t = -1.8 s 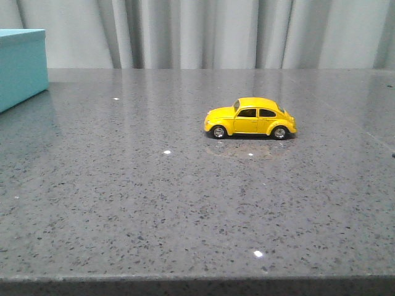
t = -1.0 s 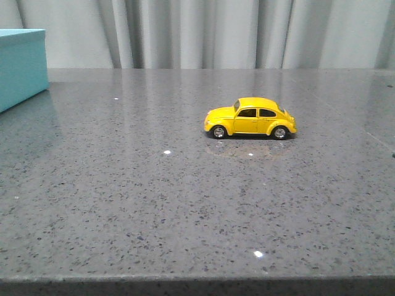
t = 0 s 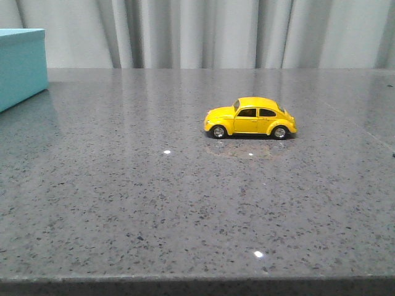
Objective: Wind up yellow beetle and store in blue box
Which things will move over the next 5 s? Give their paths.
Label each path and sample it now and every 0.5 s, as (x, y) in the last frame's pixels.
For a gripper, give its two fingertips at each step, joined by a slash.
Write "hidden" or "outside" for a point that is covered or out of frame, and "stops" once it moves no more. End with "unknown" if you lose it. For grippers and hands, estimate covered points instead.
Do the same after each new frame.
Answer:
yellow toy beetle car: (251, 118) (251, 118) (251, 118) (251, 118) (251, 118) (248, 118) (284, 118) (331, 115) (350, 113) (250, 115) (96, 119)
robot's right gripper: outside outside outside (269, 36)/(306, 46) (231, 81)/(268, 89) (229, 94)/(265, 102) (251, 100)/(289, 102) (312, 96)/(351, 94) (339, 76)/(379, 73) outside outside

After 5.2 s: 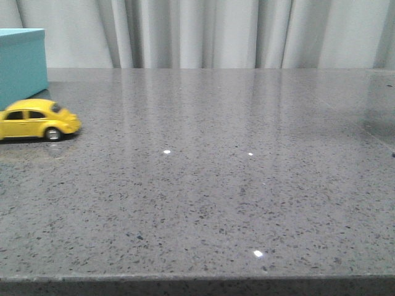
yellow toy beetle car: (31, 120) (17, 121) (11, 121) (11, 121) (11, 122) (10, 123) (25, 95) hidden hidden hidden hidden
robot's left gripper: outside outside outside (23, 54)/(16, 69) (23, 83)/(14, 97) (22, 86)/(16, 95) (45, 32)/(43, 39) outside outside outside outside

